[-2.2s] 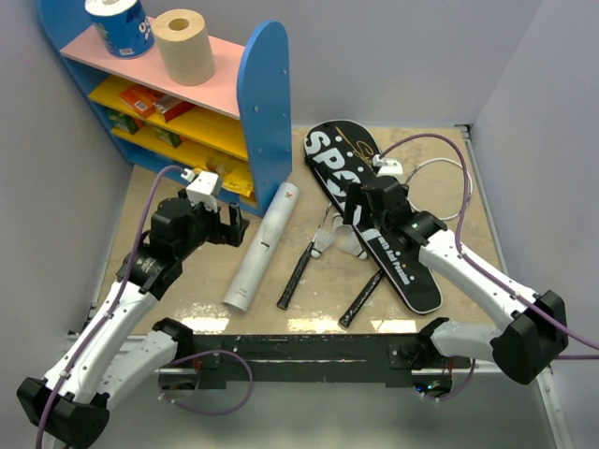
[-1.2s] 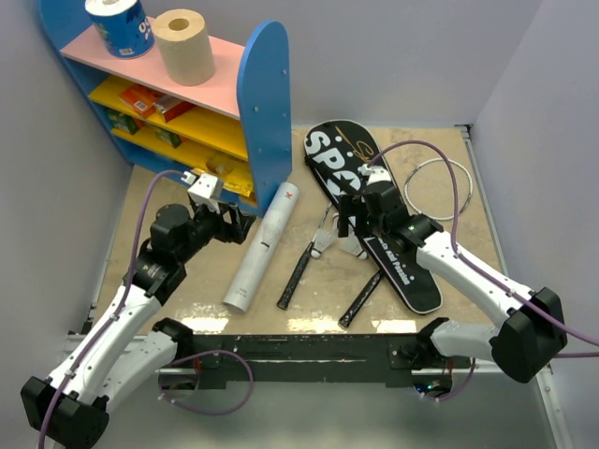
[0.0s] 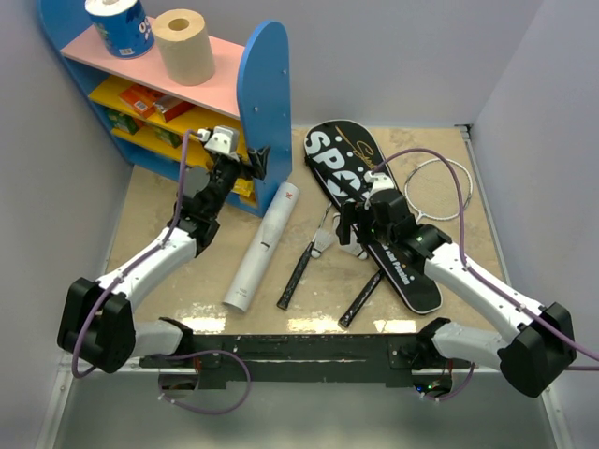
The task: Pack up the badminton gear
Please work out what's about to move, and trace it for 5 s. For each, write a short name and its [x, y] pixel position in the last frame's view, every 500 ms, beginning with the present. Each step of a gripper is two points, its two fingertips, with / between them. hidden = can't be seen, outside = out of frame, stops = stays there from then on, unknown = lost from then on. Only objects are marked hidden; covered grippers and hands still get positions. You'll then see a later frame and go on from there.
blue shelf unit with pink and yellow shelves: [182, 112] [183, 110] [184, 105] [184, 97] [183, 90] [185, 84] [182, 90] [182, 94] stops
robot's left gripper: [239, 135]/[268, 145] [253, 137]/[257, 139] [263, 126]/[267, 127] [279, 103]/[283, 105] [286, 88]/[291, 89] [289, 75]/[294, 76] [284, 86]/[291, 87] [254, 96]/[284, 102] [238, 106]/[270, 120] [281, 141]/[281, 141] [292, 132]/[292, 132]
robot's right gripper: [338, 231]/[368, 227] [338, 232]/[368, 228] [339, 234]/[369, 230] [341, 237]/[370, 234] [342, 240]/[371, 238] [342, 243]/[372, 240] [340, 244]/[370, 241] [339, 245]/[368, 242] [340, 244]/[369, 241] stops

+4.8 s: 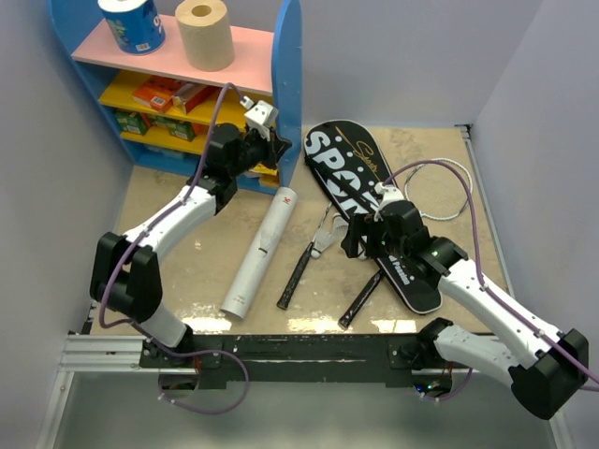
robot's left gripper: [290, 142]/[290, 142] [299, 123]/[299, 123] [307, 107]/[307, 107] [301, 104]/[301, 104] [270, 117]/[278, 123] [269, 180]/[294, 195] [261, 192]/[288, 204] [268, 195]/[293, 207] [270, 204]/[294, 216] [277, 206]/[294, 216] [290, 197]/[305, 214]

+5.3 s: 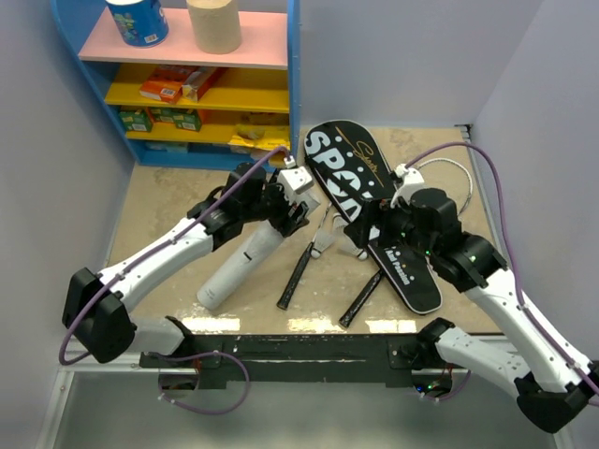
white shuttlecock tube: [256, 253] [255, 276] [253, 288] stops
clear plastic tube lid: [310, 199] [314, 230] [315, 247] [315, 252] [313, 253] [311, 255] [311, 255] [315, 241] [319, 222] [313, 215] [305, 218]
robot's left gripper: [295, 200]/[308, 221] [300, 244]/[308, 268] [303, 250]/[309, 275] [304, 255]/[308, 280] [303, 256]/[307, 281] [302, 256]/[305, 282] stops
robot's right gripper: [346, 228]/[374, 223] [338, 243]/[356, 231] [328, 250]/[338, 239] [316, 256]/[323, 247] [306, 263]/[310, 257] [305, 260]/[306, 260] [305, 259]/[305, 259] [312, 245]/[312, 245] [324, 215]/[324, 215] [309, 208]/[309, 208] [299, 212]/[299, 212]

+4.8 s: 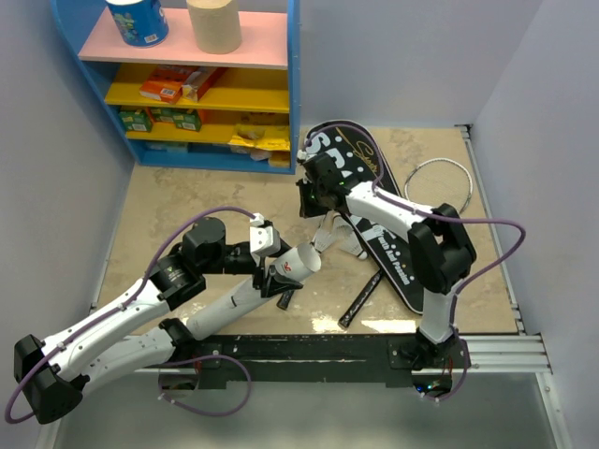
white shuttlecock: [322, 242] [322, 242] [322, 242] [322, 242] [322, 242] [323, 245] [327, 233] [334, 212] [322, 225] [307, 233] hidden
robot's left gripper: [300, 256]/[303, 284] [300, 255]/[303, 283] [299, 255]/[303, 282] [299, 255]/[303, 282] [299, 255]/[303, 282] [300, 255]/[303, 282] [300, 255]/[303, 282] [297, 245]/[305, 269] [292, 234]/[301, 257] [290, 234]/[299, 258] [290, 239]/[298, 264]
robot's right gripper: [302, 214]/[302, 214] [293, 212]/[301, 210] [307, 197]/[324, 193] [314, 225]/[330, 220] [310, 235]/[325, 229] [315, 239]/[315, 239] [323, 210]/[323, 210] [338, 188]/[338, 188] [317, 213]/[317, 213] [302, 221]/[302, 221] [292, 246]/[292, 246]

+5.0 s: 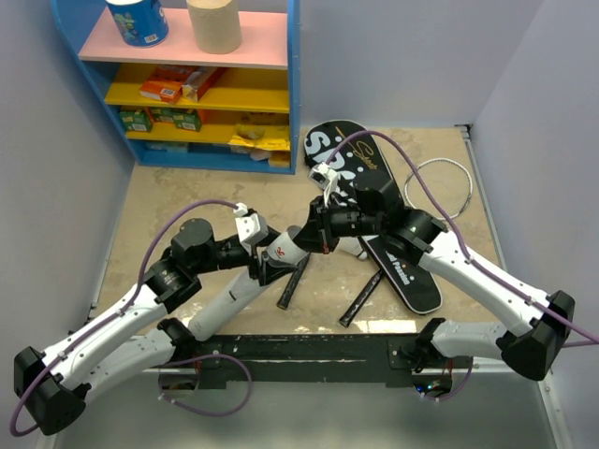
white shuttlecock: [353, 246] [353, 246] [353, 246] [353, 246] [353, 246] [353, 246] [353, 246] [351, 250] [345, 237] [338, 223] [321, 224]
robot's left gripper: [290, 240]/[298, 265] [287, 247]/[294, 272] [289, 243]/[296, 268] [289, 242]/[296, 266] [287, 241]/[295, 266] [287, 241]/[294, 266] [287, 241]/[294, 267] [287, 242]/[294, 267] [288, 242]/[295, 267] [293, 248]/[298, 273] [296, 252]/[300, 277]
robot's right gripper: [289, 247]/[289, 247] [276, 258]/[280, 254] [287, 244]/[297, 236] [332, 200]/[348, 197] [345, 225]/[366, 223] [342, 228]/[364, 230] [344, 233]/[364, 235] [356, 240]/[356, 240] [356, 227]/[356, 227] [347, 203]/[347, 203] [323, 206]/[323, 206]

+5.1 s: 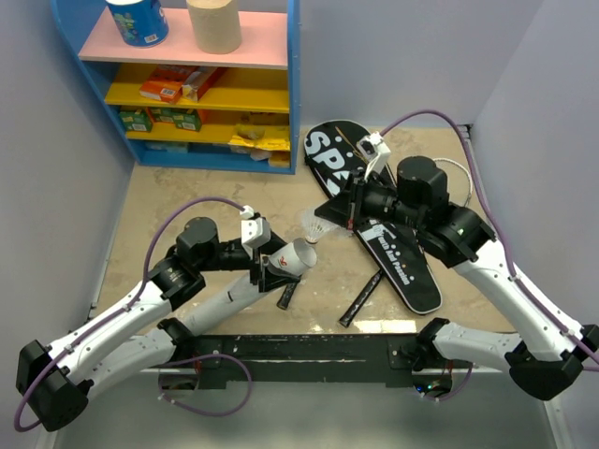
white shuttlecock: [316, 226] [304, 246] [302, 256] [299, 258] hidden hidden hidden hidden hidden hidden hidden
robot's right gripper: [316, 211]/[316, 211] [305, 231]/[305, 231] [299, 247]/[299, 247] [290, 260]/[290, 260] [284, 267]/[292, 261] [300, 247]/[316, 241] [339, 225]/[360, 228] [335, 228]/[353, 239] [330, 227]/[344, 238] [340, 221]/[348, 228] [344, 218]/[344, 218]

